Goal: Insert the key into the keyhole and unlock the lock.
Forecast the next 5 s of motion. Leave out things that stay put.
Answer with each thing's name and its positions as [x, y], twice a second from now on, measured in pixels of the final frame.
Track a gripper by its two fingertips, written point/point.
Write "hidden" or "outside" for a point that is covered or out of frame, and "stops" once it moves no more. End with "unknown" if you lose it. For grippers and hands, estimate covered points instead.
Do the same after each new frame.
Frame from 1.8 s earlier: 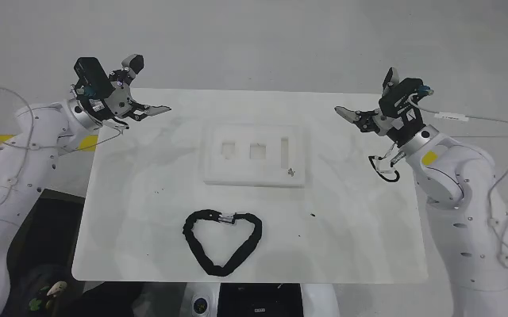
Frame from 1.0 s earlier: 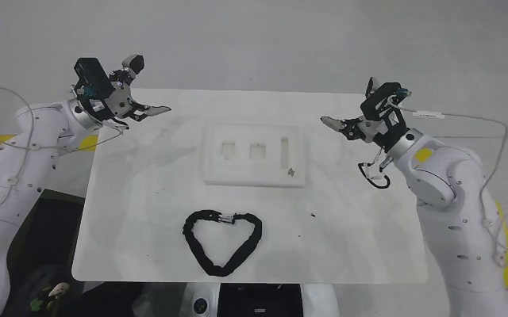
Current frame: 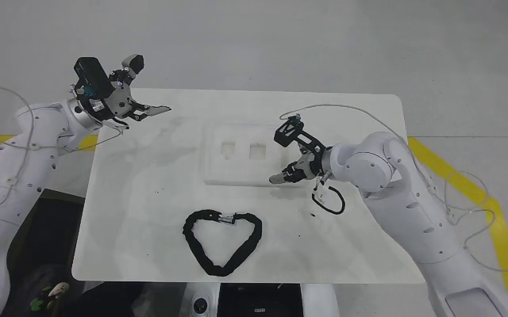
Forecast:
small metal key: hidden hidden hidden hidden hidden [291, 173] [290, 173] [293, 171] [304, 167] [320, 166] [337, 161]
white foam block with cutouts: [254, 155] [254, 155] [254, 155] [254, 155] [254, 155] [254, 155] [253, 155] [255, 154] [262, 154] stops
robot's right gripper: [268, 182]/[298, 151] [265, 186]/[293, 156] [267, 190]/[299, 161] [269, 185]/[301, 165] [280, 180]/[299, 169] [282, 176]/[296, 168] [287, 173]/[291, 171] [291, 169]/[292, 169] [309, 164]/[309, 163] [315, 165]/[316, 165] [341, 162]/[342, 162]

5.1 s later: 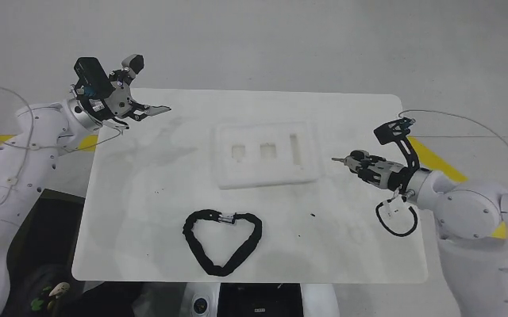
small metal key: [341, 160] [344, 155] [344, 155] [344, 155] [344, 155] [344, 155] [344, 155] [344, 155] [344, 155] [339, 158] [309, 169]
black sleeved chain lock: [222, 241] [222, 241] [222, 241] [222, 241] [222, 241] [222, 241] [222, 241] [223, 240] [223, 240] [224, 238] [227, 230]
robot's left gripper: [140, 54]/[170, 110] [182, 95]/[192, 152] [212, 150]/[205, 204] [217, 160]/[203, 212] [218, 160]/[204, 213] [228, 189]/[208, 239] [230, 200]/[209, 247] [233, 199]/[216, 240] [231, 206]/[224, 225] [232, 210]/[232, 212] [235, 200]/[235, 202]
robot's right gripper: [344, 160]/[345, 160] [349, 155]/[349, 155] [349, 155]/[349, 155] [349, 155]/[349, 155] [349, 155]/[349, 155] [349, 155]/[349, 155] [349, 155]/[349, 155] [349, 155]/[349, 155] [349, 155]/[349, 155] [349, 155]/[349, 155] [315, 168]/[315, 168]

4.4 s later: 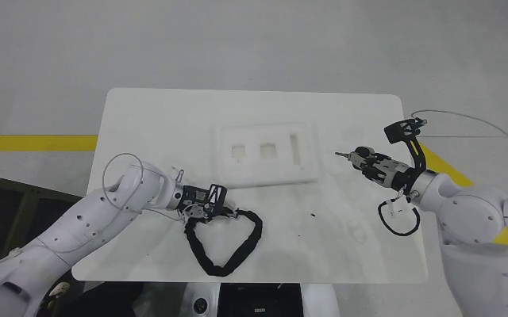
small metal key: [344, 155] [315, 167] [285, 179] [261, 188] [258, 186] [256, 185] [255, 184] [254, 184] [253, 184] stops
black sleeved chain lock: [224, 239] [227, 232] [229, 224] [232, 218] stops
robot's left gripper: [231, 212]/[230, 213] [235, 201]/[235, 203] [239, 186]/[238, 188] [243, 186]/[243, 188] stops
robot's right gripper: [349, 155]/[349, 155] [324, 165]/[324, 165] [280, 182]/[280, 182] [261, 189]/[261, 189] [257, 187]/[258, 186] [257, 184]/[257, 183] [256, 183]/[257, 183] [255, 183]/[255, 183] [254, 182]/[255, 182] [251, 182]/[251, 182] [249, 182]/[249, 182]

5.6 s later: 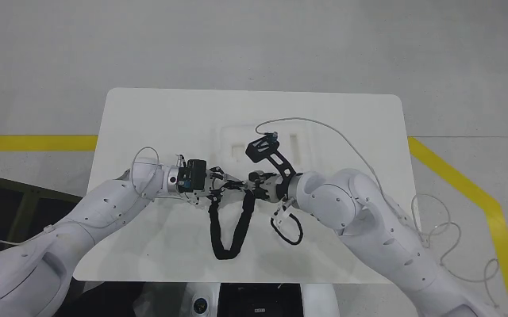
small metal key: [248, 185] [249, 184] [249, 184] [249, 185] [251, 184] [254, 180] [255, 177] stops
robot's right gripper: [246, 184]/[247, 183] [247, 188]/[263, 177] [252, 189]/[260, 183] [253, 185]/[253, 185] [246, 190]/[263, 176] [258, 194]/[284, 153] [270, 201]/[286, 148] [271, 202]/[285, 145] [268, 200]/[276, 144] [264, 179]/[268, 152] [258, 183]/[259, 163]

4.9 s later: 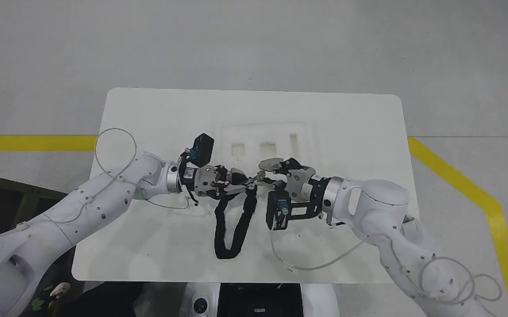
small metal key: [259, 177] [257, 177] [255, 179] [254, 179] [244, 162] [236, 144] stops
black sleeved chain lock: [236, 216] [234, 216] [233, 217] [231, 217] [229, 208] [228, 200] stops
robot's left gripper: [248, 182]/[248, 184] [247, 181]/[247, 183] [247, 182]/[247, 184] [245, 182]/[244, 184] [240, 181]/[240, 183] [220, 151]/[220, 152] [218, 129]/[226, 158] [188, 72]/[208, 122] [158, 43]/[186, 93] stops
robot's right gripper: [259, 180]/[261, 160] [256, 179]/[256, 172] [253, 180]/[253, 178] [253, 175]/[254, 173] [250, 176]/[253, 169] [263, 193]/[286, 145] [276, 187]/[302, 143] [310, 149]/[341, 116] [342, 123]/[381, 89] [344, 121]/[383, 86] [344, 121]/[383, 86]

